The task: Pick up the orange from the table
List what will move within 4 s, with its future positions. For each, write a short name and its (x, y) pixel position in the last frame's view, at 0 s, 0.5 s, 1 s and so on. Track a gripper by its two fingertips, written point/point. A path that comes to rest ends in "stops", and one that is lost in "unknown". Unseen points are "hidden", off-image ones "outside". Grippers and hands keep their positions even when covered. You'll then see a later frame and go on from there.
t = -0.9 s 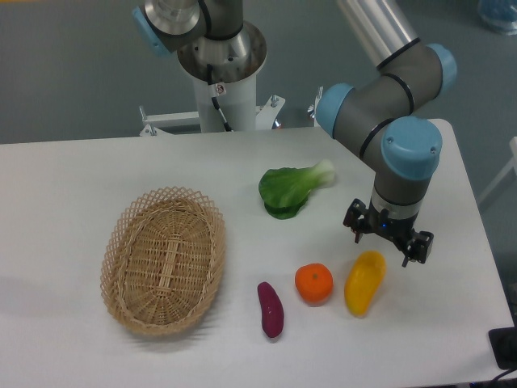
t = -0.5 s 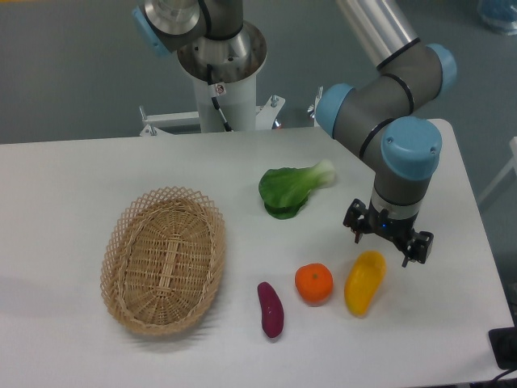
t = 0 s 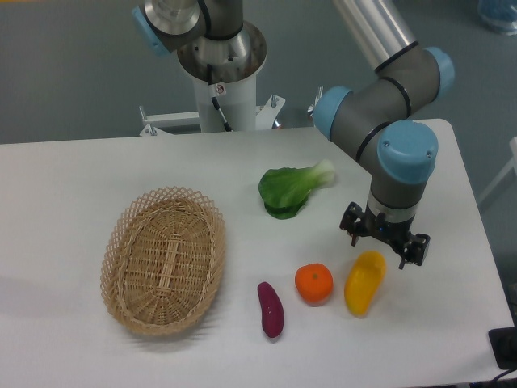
orange: (313, 283) (313, 283) (313, 283) (313, 283) (315, 283) (318, 284) (338, 275) (361, 266) (372, 264)
gripper: (401, 264)/(357, 242) (381, 271)/(336, 255) (350, 282)/(308, 266) (337, 286)/(296, 269) (330, 288)/(292, 273) (329, 288)/(300, 276) (353, 281)/(323, 267) (379, 273)/(348, 257) (393, 270)/(362, 254)

